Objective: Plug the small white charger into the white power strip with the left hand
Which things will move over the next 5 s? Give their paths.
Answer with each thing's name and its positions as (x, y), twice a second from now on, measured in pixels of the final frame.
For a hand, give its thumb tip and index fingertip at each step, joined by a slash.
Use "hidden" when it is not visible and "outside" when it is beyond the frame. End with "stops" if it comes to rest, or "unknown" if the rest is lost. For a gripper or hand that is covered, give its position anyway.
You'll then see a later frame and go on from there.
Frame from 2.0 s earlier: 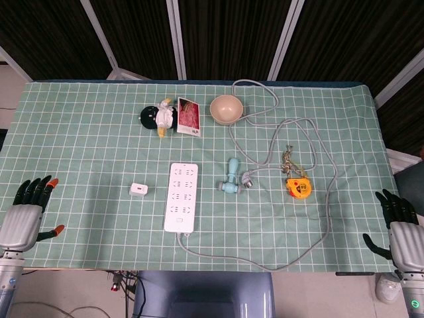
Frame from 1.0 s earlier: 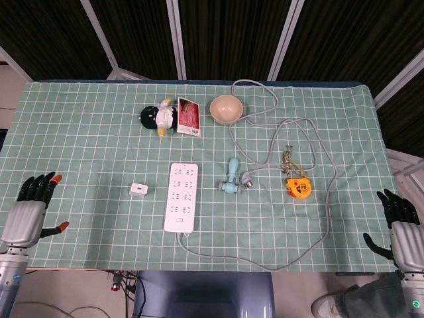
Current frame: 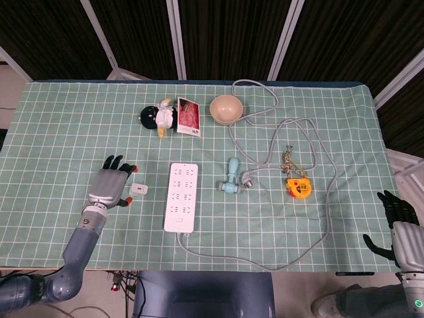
small white charger: (138, 189) (138, 189) (139, 189) (143, 186) (154, 176) (172, 176) (176, 175) (177, 176) (180, 178) stops
left robot hand: (131, 199)/(136, 168) (137, 199)/(142, 177) (141, 198)/(145, 180) (144, 193)/(147, 178) (156, 182)/(159, 168) (174, 183)/(177, 168) (178, 182)/(180, 168) (179, 183)/(181, 168) (182, 185)/(184, 171) stops

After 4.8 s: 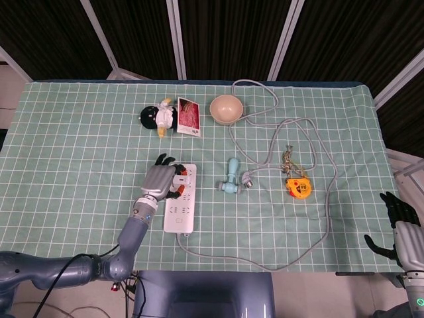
small white charger: (181, 180) (181, 182) (178, 182) (175, 184) (174, 185) (174, 185) hidden hidden hidden hidden hidden
left robot hand: (183, 187)/(185, 173) (182, 187)/(185, 174) (180, 189)/(182, 176) (174, 197)/(177, 170) (176, 194)/(178, 159) (189, 185)/(182, 172) (198, 187)/(183, 186) (199, 193)/(182, 190) (197, 192)/(180, 189) (194, 193)/(178, 190) (193, 194)/(176, 191)

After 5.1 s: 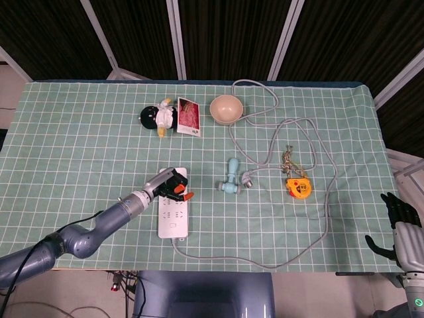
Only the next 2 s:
left robot hand: (193, 194)/(176, 191) (191, 193)/(174, 191) (189, 191)/(175, 189) (173, 188)/(170, 174) (120, 204)/(121, 154)

